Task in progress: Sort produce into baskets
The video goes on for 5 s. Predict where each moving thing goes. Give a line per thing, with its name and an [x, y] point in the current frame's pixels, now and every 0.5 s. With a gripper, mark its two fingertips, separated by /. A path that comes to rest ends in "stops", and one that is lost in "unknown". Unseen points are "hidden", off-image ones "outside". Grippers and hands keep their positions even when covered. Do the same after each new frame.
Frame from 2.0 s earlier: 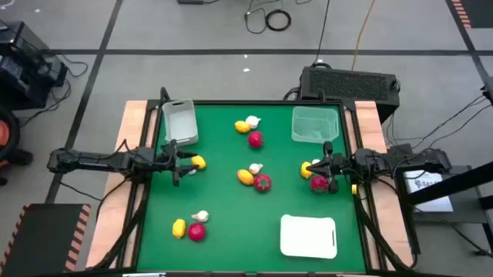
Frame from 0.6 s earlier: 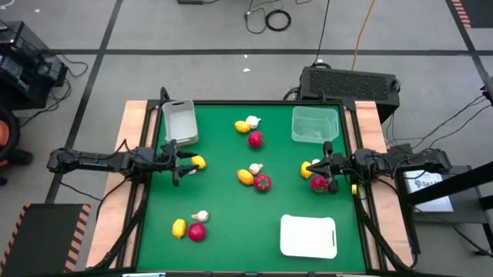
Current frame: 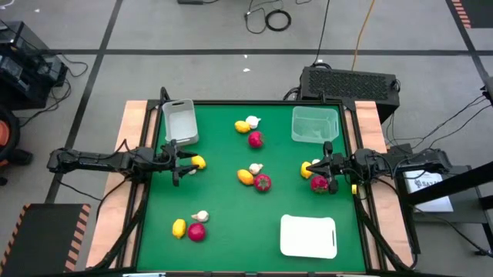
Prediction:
robot's left gripper: [198, 156]/[199, 166] [198, 156]/[199, 166] [198, 156]/[199, 166] [198, 155]/[199, 165] [198, 156]/[198, 160] [187, 144]/[187, 154] [213, 145]/[212, 159] [244, 156]/[241, 170] [247, 168]/[244, 180] [248, 172]/[244, 183] [248, 173]/[245, 184]
robot's right gripper: [306, 169]/[306, 169] [306, 169]/[306, 169] [306, 169]/[306, 169] [306, 166]/[306, 166] [310, 161]/[310, 161] [305, 152]/[304, 150] [284, 150]/[284, 143] [265, 174]/[263, 162] [272, 186]/[272, 184] [276, 183]/[276, 183] [275, 182]/[275, 182]

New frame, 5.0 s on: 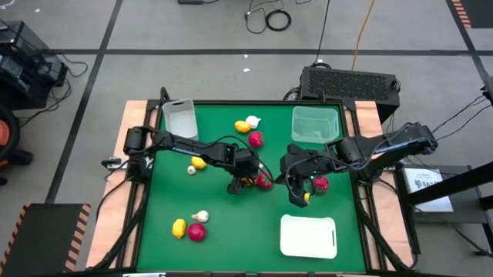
orange-yellow mango: [245, 177] [245, 177] [246, 179] [244, 178] [230, 148] [195, 120] [180, 116] [179, 121] [180, 125] hidden [180, 125]
robot's left gripper: [248, 173]/[245, 184] [248, 174]/[245, 185] [247, 173]/[244, 186] [245, 174]/[243, 183] [230, 144]/[231, 155] [187, 116]/[194, 122] [174, 121]/[184, 121] [168, 119]/[180, 118] [179, 120]/[190, 121] [198, 145]/[205, 150] [206, 183]/[210, 189]
robot's right gripper: [275, 182]/[275, 182] [275, 181]/[275, 181] [275, 181]/[275, 181] [275, 181]/[275, 181] [270, 177]/[270, 177] [268, 173]/[268, 173] [266, 167]/[266, 167] [266, 166]/[266, 166] [266, 167]/[266, 167] [267, 169]/[267, 169] [265, 178]/[265, 178]

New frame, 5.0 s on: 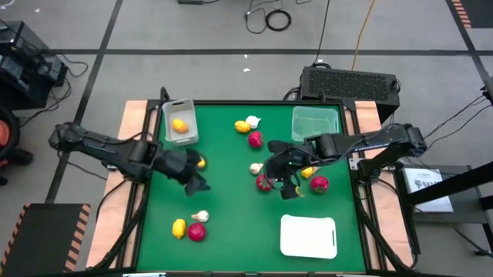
yellow lemon: [179, 229] [179, 229] [179, 229] [179, 229] [179, 229] [179, 229] [181, 229] [182, 229] [180, 217] [183, 160] [183, 143]
robot's left gripper: [206, 183]/[210, 189] [190, 211]/[192, 222] [173, 224]/[171, 237] [178, 222]/[176, 235] [171, 226]/[180, 237] [167, 220]/[181, 234] [173, 220]/[186, 234] [174, 221]/[185, 234] [175, 216]/[182, 224] [181, 161]/[190, 164] [175, 118]/[185, 120]
robot's right gripper: [265, 178]/[265, 178] [255, 188]/[255, 188] [258, 206]/[258, 206] [267, 208]/[267, 208] [260, 204]/[260, 204] [258, 201]/[258, 201] [258, 201]/[258, 201] [259, 201]/[259, 201] [257, 197]/[257, 197] [257, 195]/[257, 195] [256, 191]/[256, 191]

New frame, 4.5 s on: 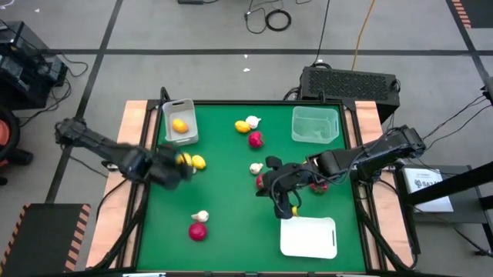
yellow lemon: [183, 160] [183, 143] [182, 127] [182, 114] [184, 116] [186, 117] [186, 117] [186, 117] [186, 117] hidden [186, 117]
robot's left gripper: [181, 161]/[190, 164] [175, 118]/[185, 120] [178, 114]/[187, 114] [177, 114]/[187, 116] [175, 113]/[188, 115] [200, 114]/[211, 120] [233, 136]/[241, 144] [268, 151]/[274, 162] [268, 144]/[275, 157] [241, 125]/[247, 139] [234, 130]/[240, 142]
robot's right gripper: [257, 195]/[257, 195] [256, 191]/[256, 191] [261, 198]/[261, 198] [264, 198]/[264, 198] [264, 197]/[264, 197] [280, 193]/[280, 193] [301, 181]/[302, 180] [308, 165]/[314, 159] [311, 164]/[318, 161] [302, 169]/[311, 169] [300, 171]/[309, 171]

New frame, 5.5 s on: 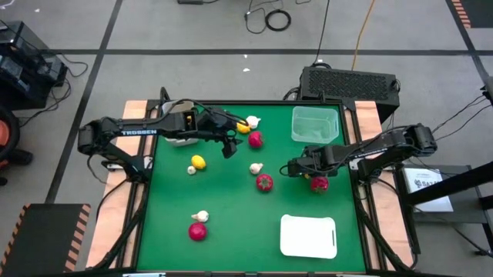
yellow lemon: [307, 170] [307, 170] [307, 170] hidden hidden hidden [264, 171] [261, 168] [261, 163] [257, 164] [254, 165]
robot's left gripper: [237, 128]/[243, 140] [238, 127]/[244, 139] [237, 127]/[244, 139] [237, 126]/[243, 138] [236, 126]/[243, 138] [243, 140]/[244, 154] [261, 153]/[253, 170] [262, 158]/[254, 175] [263, 158]/[255, 175] [264, 162]/[255, 178] [262, 163]/[256, 176]
robot's right gripper: [301, 172]/[310, 172] [306, 172]/[315, 171] [301, 168]/[311, 167] [299, 168]/[312, 166] [299, 169]/[309, 166] [279, 171]/[286, 166] [264, 177]/[266, 171] [261, 174]/[262, 168] [258, 170]/[258, 164] [253, 170]/[255, 164] [254, 170]/[255, 165]

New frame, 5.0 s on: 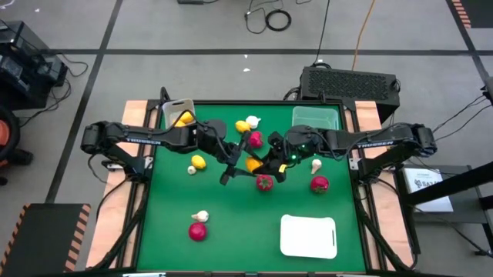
yellow lemon: [254, 165] [238, 150] [223, 136] [196, 121] [185, 125] [183, 127] [185, 133] stops
robot's left gripper: [262, 163]/[256, 176] [258, 154]/[253, 166] [237, 132]/[234, 144] [192, 113]/[197, 122] [179, 119]/[186, 125] [181, 120]/[188, 126] [186, 119]/[196, 127] [222, 122]/[225, 136] [240, 124]/[240, 137] [248, 116]/[245, 129] [242, 123]/[239, 135]
robot's right gripper: [254, 170]/[255, 165] [256, 159]/[256, 154] [258, 158]/[259, 152] [260, 160]/[262, 152] [261, 161]/[263, 153] [261, 159]/[263, 151] [263, 161]/[266, 153] [265, 168]/[268, 161] [265, 175]/[269, 167] [267, 181]/[271, 174] [268, 183]/[273, 176]

